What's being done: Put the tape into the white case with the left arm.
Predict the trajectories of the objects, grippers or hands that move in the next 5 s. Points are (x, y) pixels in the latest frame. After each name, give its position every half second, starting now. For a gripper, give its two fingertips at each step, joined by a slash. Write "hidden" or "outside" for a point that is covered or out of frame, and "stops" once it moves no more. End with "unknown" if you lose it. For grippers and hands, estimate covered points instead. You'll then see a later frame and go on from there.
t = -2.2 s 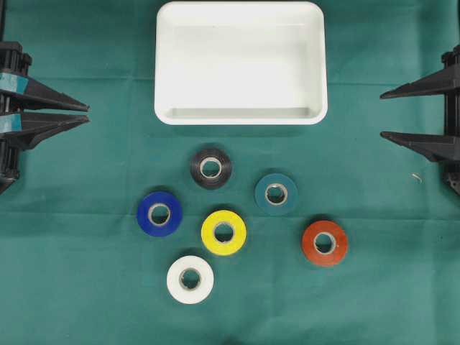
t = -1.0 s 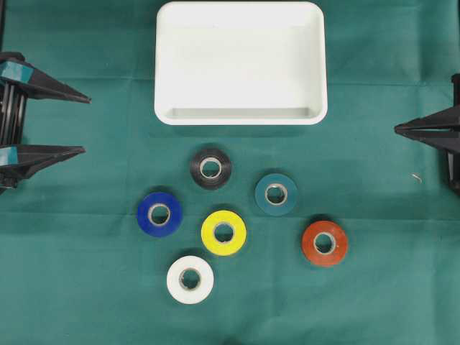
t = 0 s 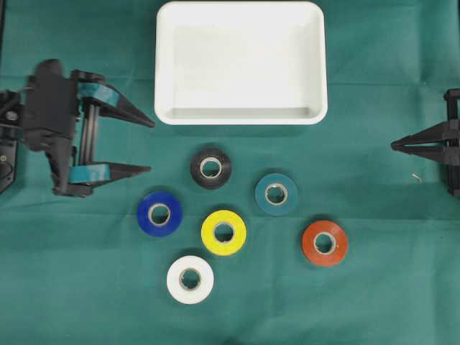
robot's left gripper: (151, 119)/(145, 175) (172, 126)/(166, 181) (172, 127)/(167, 181) (169, 137)/(162, 192) (155, 164)/(144, 217) (153, 167)/(143, 218) (161, 173)/(151, 221) (167, 171)/(160, 217) (170, 174)/(164, 217) (170, 190)/(168, 201) (171, 192)/(169, 203)

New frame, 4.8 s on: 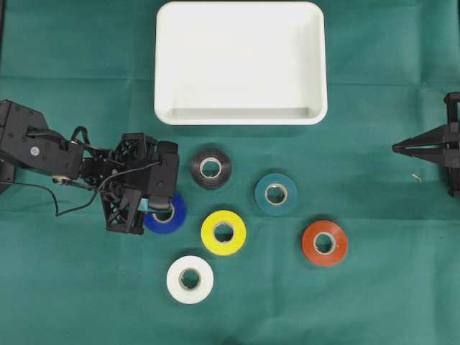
blue tape roll: (165, 211) (162, 210) (170, 163) (181, 109) (191, 56) (195, 30) (195, 40) stops
robot's left gripper: (170, 191)/(168, 202) (167, 188)/(165, 200) (172, 139)/(172, 151) (174, 70)/(176, 82) (185, 27)/(188, 38) (189, 7)/(194, 17) outside/(199, 32) (177, 13)/(190, 54) (179, 64)/(184, 110) (163, 104)/(162, 151) (150, 113)/(148, 161)

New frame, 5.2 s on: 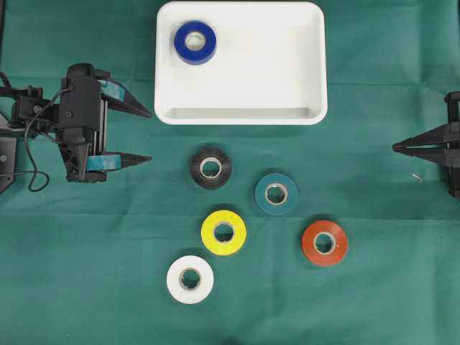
black tape roll: (211, 168) (211, 168) (211, 168) (211, 168) (211, 168) (211, 168) (211, 170) (211, 172) (212, 168) (212, 158) (219, 127)
robot's left gripper: (150, 113)/(148, 161) (153, 122)/(149, 170) (182, 138)/(177, 184) (198, 152)/(192, 196) (206, 159)/(199, 202) (213, 163)/(206, 204) (215, 166)/(209, 207) (214, 181)/(212, 193) (214, 179)/(212, 192) (213, 171)/(211, 184) (227, 138)/(225, 151)

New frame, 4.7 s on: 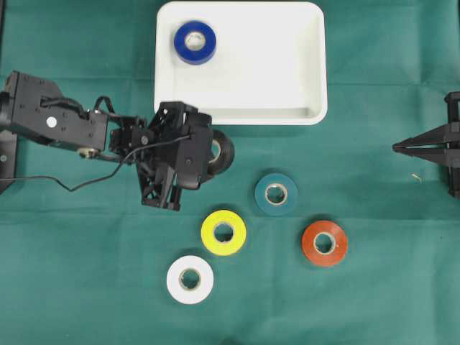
black tape roll: (211, 152) (224, 107) (237, 62) (240, 43) (239, 42) (241, 45) stops
robot's left gripper: (214, 163)/(212, 176) (238, 108)/(236, 120) (246, 67)/(246, 79) (244, 46)/(245, 58) (243, 40)/(244, 69) (243, 32)/(245, 75) (230, 47)/(230, 91) (220, 95)/(215, 142) (195, 122)/(188, 171) (175, 143)/(164, 194) (174, 143)/(164, 194)

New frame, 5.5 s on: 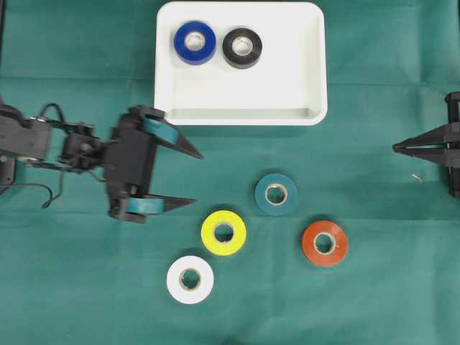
red tape roll: (324, 243) (324, 243) (324, 243) (324, 243) (324, 243) (324, 243) (324, 243) (320, 241) (319, 240) (320, 237) (317, 222)
robot's left gripper: (199, 152)/(189, 202) (244, 167)/(234, 214) (273, 183)/(262, 230) (302, 208)/(286, 253) (323, 232)/(305, 275) (332, 237)/(314, 278) (332, 239)/(315, 278) (319, 253)/(313, 265) (317, 252)/(311, 264) (322, 251)/(316, 264) (320, 245)/(314, 259)

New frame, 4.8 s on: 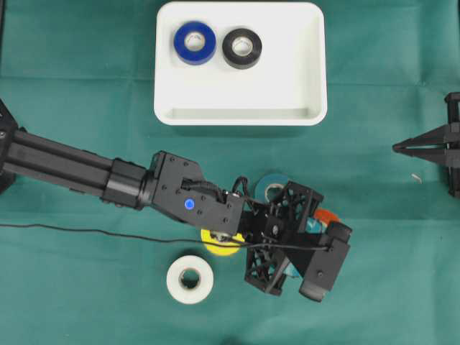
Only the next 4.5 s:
red tape roll: (319, 233) (313, 204) (303, 142) (293, 80) (286, 50) (284, 57) (283, 63) stops
robot's left gripper: (321, 246)/(315, 260) (316, 221)/(310, 234) (307, 132)/(305, 146) (296, 70)/(296, 84) (288, 53)/(290, 66) (290, 53)/(291, 66) (290, 42)/(292, 81) (279, 55)/(283, 93) (280, 105)/(278, 146) (280, 155)/(271, 197)

